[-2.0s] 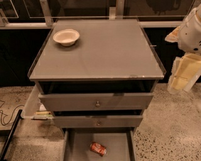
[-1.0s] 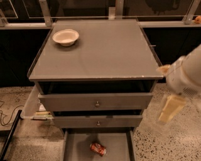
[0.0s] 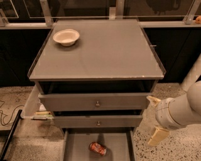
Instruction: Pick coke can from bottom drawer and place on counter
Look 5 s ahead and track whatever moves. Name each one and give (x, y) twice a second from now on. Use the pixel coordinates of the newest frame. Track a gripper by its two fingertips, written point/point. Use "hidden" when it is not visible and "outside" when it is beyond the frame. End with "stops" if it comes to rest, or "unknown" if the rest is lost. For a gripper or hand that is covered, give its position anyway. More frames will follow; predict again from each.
yellow-fingered robot gripper: (147, 97)/(149, 145) (145, 100)/(146, 147) (139, 109)/(139, 153) (133, 118)/(133, 157) (128, 127)/(126, 160) (125, 127)/(124, 160) (123, 126)/(121, 160) (121, 130)/(119, 160) (118, 132)/(116, 160) (115, 134)/(113, 160) (112, 135)/(110, 160)

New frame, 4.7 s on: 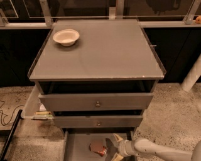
yellow-fingered robot gripper: (114, 134)/(112, 160) (112, 135)/(109, 160) (110, 136)/(107, 160) (107, 137)/(105, 160) (105, 139)/(102, 160) (103, 140)/(100, 160) (101, 142)/(98, 160) (100, 145)/(96, 158) (100, 145)/(96, 157) (101, 144)/(98, 155) (103, 142)/(100, 154)

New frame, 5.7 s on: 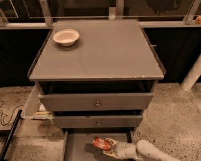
red coke can: (102, 144) (100, 143) (97, 141) (104, 130) (105, 129) (111, 125) (125, 115) (138, 101) (140, 86) (141, 71) (136, 59)
yellow-fingered robot gripper: (105, 139)/(103, 152) (104, 136)/(102, 151) (101, 134)/(100, 150) (108, 123)/(107, 139) (108, 121)/(107, 138) (115, 118)/(114, 135) (130, 107)/(128, 126) (143, 93)/(141, 113) (145, 77)/(143, 98) (146, 61)/(145, 83) (140, 50)/(140, 71)

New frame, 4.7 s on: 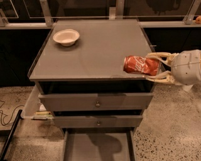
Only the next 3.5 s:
red coke can: (142, 65) (132, 56) (123, 48) (116, 45) (113, 48) (111, 49) (111, 50) (111, 53)
yellow-fingered robot gripper: (146, 56)/(145, 77) (136, 46)/(137, 67) (126, 39)/(127, 58) (119, 37)/(120, 54) (116, 41)/(115, 55) (115, 42)/(114, 56) (115, 43)/(113, 56) (114, 45)/(112, 60)

